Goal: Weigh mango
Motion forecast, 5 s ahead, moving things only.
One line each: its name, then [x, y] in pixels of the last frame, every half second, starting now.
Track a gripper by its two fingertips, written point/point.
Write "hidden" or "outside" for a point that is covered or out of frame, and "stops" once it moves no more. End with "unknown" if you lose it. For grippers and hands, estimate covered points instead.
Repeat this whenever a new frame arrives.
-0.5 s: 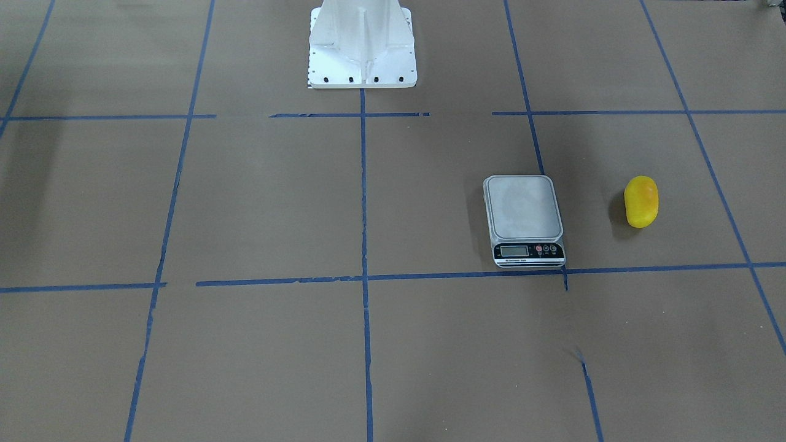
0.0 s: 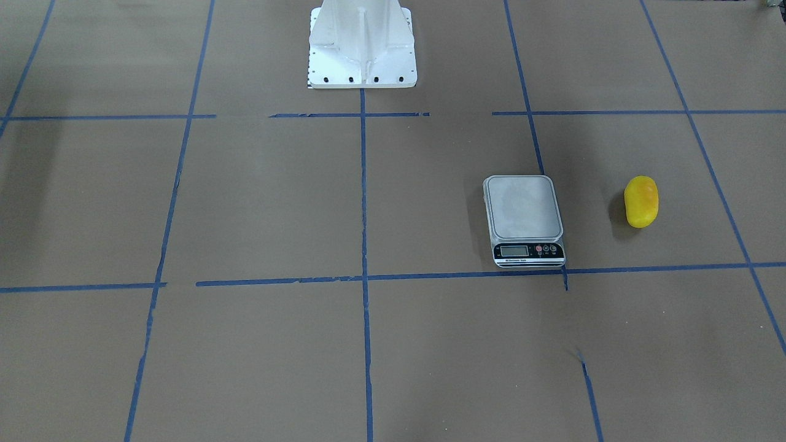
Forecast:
yellow mango: [641, 201] [641, 201] [641, 201] [641, 201] [641, 201] [641, 201] [641, 201] [641, 200] [643, 194] [612, 192] [546, 195]
black robot gripper: outside outside outside outside outside [665, 204]/[696, 209] [644, 204]/[675, 208] [629, 202]/[660, 205] [630, 192]/[662, 196] [599, 189]/[632, 193] [532, 195]/[565, 200]

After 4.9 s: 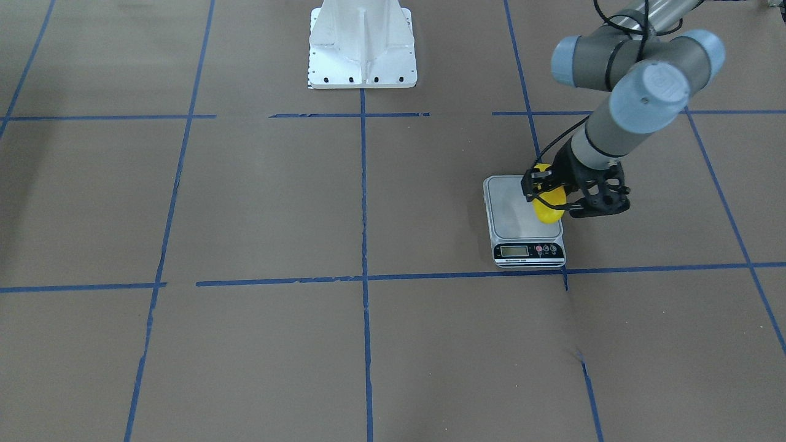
yellow mango: [548, 194] [540, 198] [532, 201] [527, 203] stops
black robot gripper: [534, 194]/[567, 199] [526, 199]/[559, 203] [518, 203]/[550, 207] [535, 205]/[572, 208] [572, 206]/[618, 207] [608, 206]/[664, 205] outside outside outside outside outside

